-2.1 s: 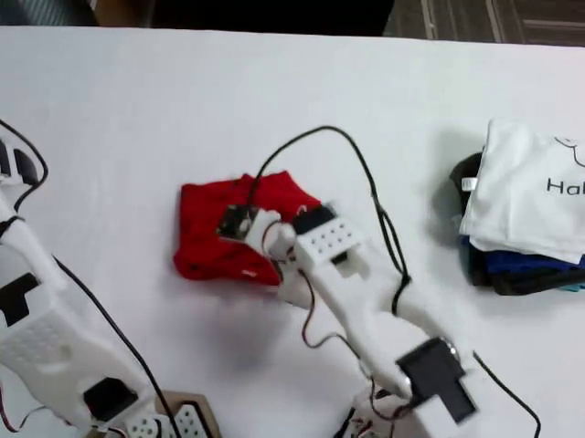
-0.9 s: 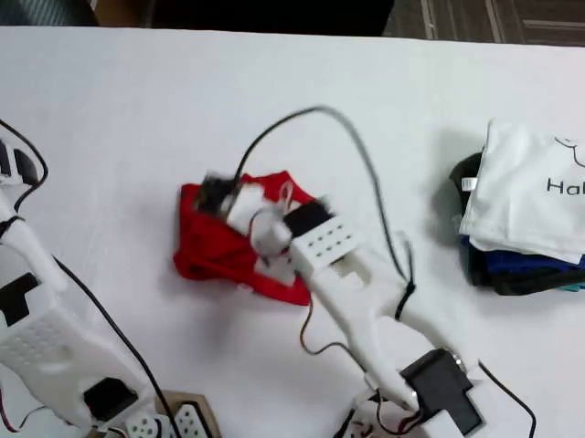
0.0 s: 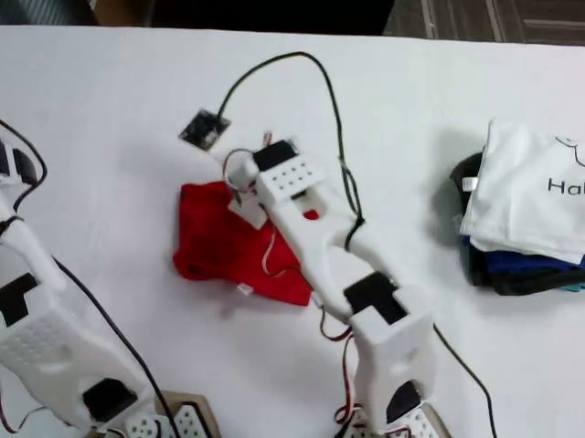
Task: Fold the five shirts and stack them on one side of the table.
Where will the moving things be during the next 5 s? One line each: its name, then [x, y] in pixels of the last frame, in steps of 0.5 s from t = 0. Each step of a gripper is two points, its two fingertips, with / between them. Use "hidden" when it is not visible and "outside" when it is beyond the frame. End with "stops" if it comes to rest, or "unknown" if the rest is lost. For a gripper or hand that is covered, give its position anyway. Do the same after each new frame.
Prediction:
red shirt: [250, 235] [250, 235] [250, 236] [252, 237] [252, 237] [252, 237] [252, 237] [252, 235] [252, 226] [252, 216] [252, 213]
left gripper: [3, 146]/[18, 151] [3, 146]/[18, 151] [3, 146]/[18, 151] [3, 146]/[18, 151] [3, 146]/[18, 151] [3, 146]/[18, 151] [3, 146]/[18, 151] [3, 146]/[18, 151] [3, 146]/[18, 151] [3, 146]/[18, 151] [57, 136]/[72, 149]
right gripper: [247, 204]/[265, 193] [247, 212]/[261, 203] [263, 231]/[275, 224] [278, 260]/[290, 253] [287, 239]/[300, 230] [290, 205]/[305, 196] [292, 201]/[304, 193] [291, 197]/[302, 190] [288, 181]/[300, 173] [285, 164]/[297, 156] [276, 175]/[290, 166]

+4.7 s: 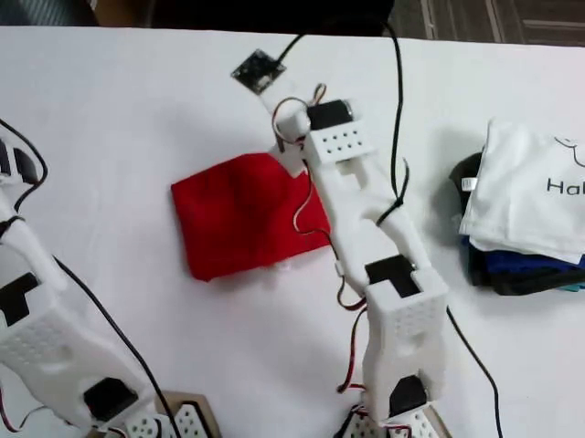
left gripper: [3, 146]/[18, 151] [91, 134]/[106, 147] [162, 147]/[175, 151] [180, 185]/[191, 187] [172, 193]/[182, 195] [185, 187]/[198, 190] [199, 246]/[210, 250] [197, 272]/[207, 276] [198, 264]/[208, 267] [198, 266]/[208, 270] [166, 249]/[177, 253]
right gripper: [283, 157]/[296, 150] [273, 189]/[288, 180] [280, 224]/[294, 216] [307, 229]/[320, 221] [318, 223]/[331, 216] [320, 173]/[335, 166] [298, 164]/[313, 157] [292, 168]/[306, 160] [290, 150]/[305, 141] [278, 162]/[294, 153] [270, 164]/[286, 154]

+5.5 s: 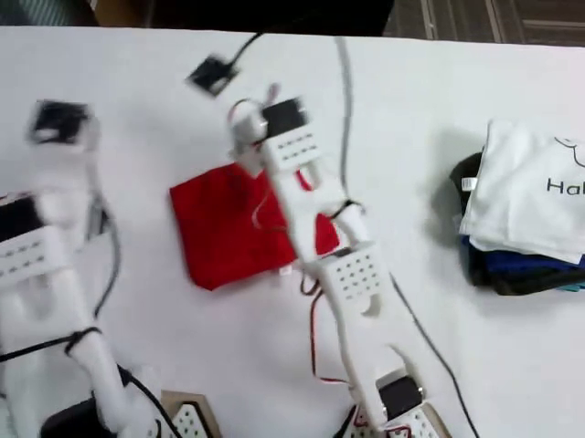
red shirt: [251, 217] [252, 217] [271, 219] [305, 224] [324, 235] [330, 252] [332, 253] [332, 253] [323, 259] [327, 258] [381, 231]
left gripper: [90, 203]/[102, 206] [24, 240]/[37, 244] [24, 240]/[37, 244] [28, 238]/[41, 242] [32, 235]/[44, 239] [33, 233]/[46, 237] [33, 233]/[46, 238] [33, 233]/[46, 237] [28, 225]/[41, 229] [29, 220]/[42, 224] [48, 211]/[61, 214]
right gripper: [245, 160]/[264, 149] [226, 190]/[244, 178] [255, 187]/[267, 179] [309, 188]/[320, 183] [342, 204]/[355, 198] [352, 224]/[370, 215] [356, 227]/[373, 218] [353, 231]/[369, 224] [337, 236]/[350, 230] [341, 232]/[351, 226] [387, 199]/[397, 194]

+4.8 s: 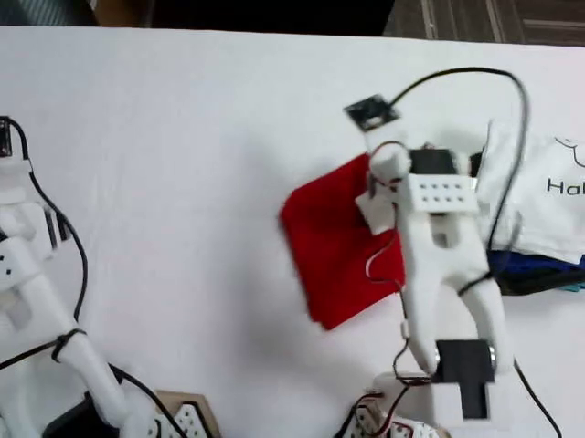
red shirt: [358, 237] [426, 219] [462, 164] [524, 171] [548, 173] [547, 183] [547, 190] stops
left gripper: [47, 212]/[59, 215] [51, 209]/[63, 213] [53, 213]/[65, 216] [56, 217]/[68, 220] [57, 216]/[69, 218] [62, 213]/[73, 216] [65, 211]/[76, 214] [65, 211]/[76, 214] [78, 223]/[89, 226] [109, 255]/[120, 254] [141, 287]/[152, 283]
right gripper: [369, 203]/[379, 199] [422, 189]/[432, 185] [460, 155]/[470, 151] [529, 158]/[539, 155] [574, 163]/[583, 162] [574, 177]/[583, 176] [572, 184]/[583, 185] [567, 177]/[582, 178] [535, 189]/[552, 189] [468, 237]/[482, 234] [401, 284]/[413, 279]

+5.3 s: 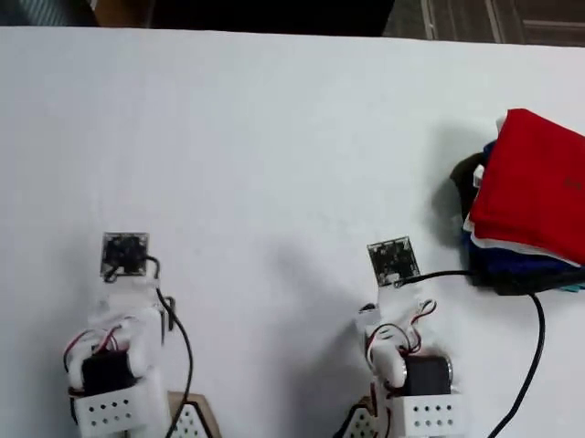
left gripper: [160, 306]/[171, 300] [192, 306]/[204, 302] [189, 306]/[200, 302] [185, 307]/[197, 302] stops
right gripper: [360, 313]/[371, 307] [331, 322]/[343, 315] [338, 319]/[350, 312] [346, 316]/[357, 309] [353, 313]/[365, 307] stops

